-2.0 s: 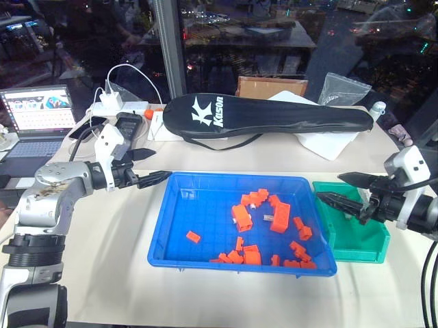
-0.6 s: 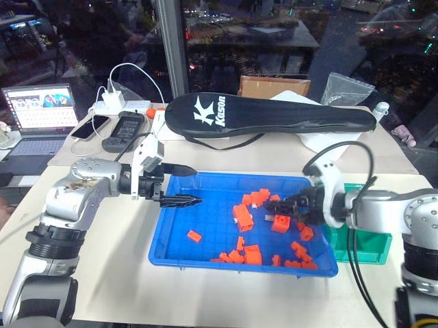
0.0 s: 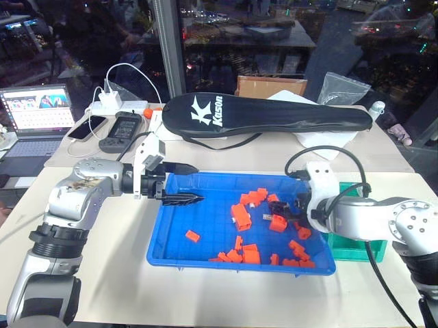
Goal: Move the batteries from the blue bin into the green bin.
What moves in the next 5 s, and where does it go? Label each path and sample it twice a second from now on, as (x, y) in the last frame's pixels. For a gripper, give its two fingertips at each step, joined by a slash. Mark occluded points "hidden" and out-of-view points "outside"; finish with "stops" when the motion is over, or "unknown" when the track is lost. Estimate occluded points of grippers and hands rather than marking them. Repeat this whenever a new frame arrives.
silver battery: (272, 219) (272, 219) (267, 206) (266, 205) (266, 205) (266, 205) (267, 209) (270, 207) (268, 208) (270, 208) (261, 211)
silver battery: (253, 202) (253, 202) (253, 202) (253, 202) (253, 202) (253, 202) (250, 201) (248, 197) stops
large orange block: (279, 217) (280, 216) (285, 199) (266, 243) stops
stepped orange block cluster: (255, 197) (255, 197) (255, 197) (255, 197) (255, 197) (255, 197) (252, 197) (276, 218) (293, 254) (296, 254) (298, 251)
left gripper: (200, 171)/(205, 198) (198, 168)/(205, 196) (198, 167)/(205, 195) (198, 167)/(205, 195) (198, 165)/(207, 192) (200, 162)/(207, 190) (200, 163)/(208, 191) stops
right gripper: (270, 204)/(269, 207) (274, 215)/(269, 219) (285, 204)/(280, 208) (278, 244)/(268, 260) (281, 190)/(261, 211) (265, 184)/(250, 206) (259, 189)/(250, 197) (287, 204)/(278, 215) (286, 215)/(281, 240) (281, 199)/(268, 218) (276, 198)/(261, 216)

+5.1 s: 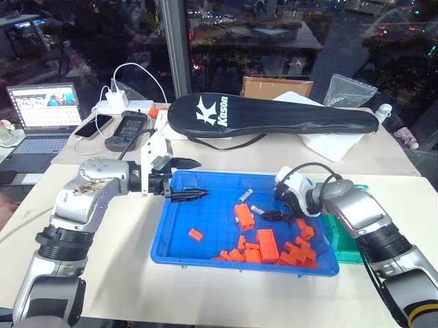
silver battery: (259, 211) (261, 208) (339, 192) (339, 223) (336, 230) hidden hidden hidden hidden (340, 233) hidden
silver battery: (246, 195) (246, 195) (244, 195) (243, 195) (241, 195) (246, 194) (244, 192) (245, 187) (273, 186) (351, 193) hidden
large orange block: (268, 246) (268, 246) (265, 245) (264, 245) (263, 245) (267, 245) (265, 241) (263, 236) stops
stepped orange block cluster: (298, 251) (298, 251) (297, 250) (296, 249) (295, 248) (298, 249) (296, 245) (293, 241) (295, 241) stops
blue bin: (244, 223) (244, 223) (243, 223) (242, 223) (240, 222) (244, 222) (243, 219) stops
left gripper: (202, 165)/(209, 193) (203, 165)/(211, 193) (216, 154)/(223, 182) (216, 153)/(223, 181) (194, 161)/(203, 187) (186, 165)/(195, 191) (188, 165)/(197, 192) (190, 166)/(200, 192) (199, 163)/(207, 190) (217, 152)/(225, 180) (211, 158)/(218, 186)
right gripper: (274, 198)/(260, 215) (266, 205)/(261, 211) (343, 194)/(339, 197) (341, 200)/(332, 208) (285, 166)/(267, 183) (253, 181)/(236, 196) (249, 185)/(233, 199) (246, 186)/(236, 194) (277, 183)/(264, 194) (351, 188)/(333, 203) (312, 192)/(292, 205)

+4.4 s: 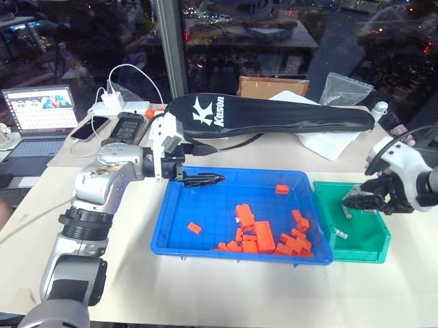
silver battery: (340, 233) hidden hidden hidden hidden (343, 243) hidden hidden hidden hidden hidden
silver battery: (351, 193) hidden hidden hidden hidden hidden hidden hidden (329, 203) stops
silver battery: (244, 217) (244, 217) (245, 217) (246, 217) (245, 218) (240, 215) (234, 210) (235, 211) (236, 212) (260, 211) (301, 209)
medium orange block: (245, 217) (246, 217) (248, 217) (250, 215) (259, 205) (276, 203) (284, 209) stops
left gripper: (218, 150)/(226, 178) (212, 157)/(220, 185) (206, 163)/(213, 191) (203, 167)/(211, 195) (203, 167)/(210, 195) (203, 168)/(210, 196) (203, 168)/(210, 196) (203, 167)/(210, 195) (203, 167)/(209, 195) (206, 167)/(212, 195) (210, 166)/(216, 195)
right gripper: (359, 187)/(341, 202) (320, 191)/(301, 205) (280, 195)/(260, 208) (254, 195)/(235, 208) (256, 190)/(244, 198) (258, 189)/(246, 201) (240, 195)/(224, 215) (241, 199)/(224, 217) (241, 203)/(225, 220) (263, 208)/(252, 217) (305, 206)/(293, 215)

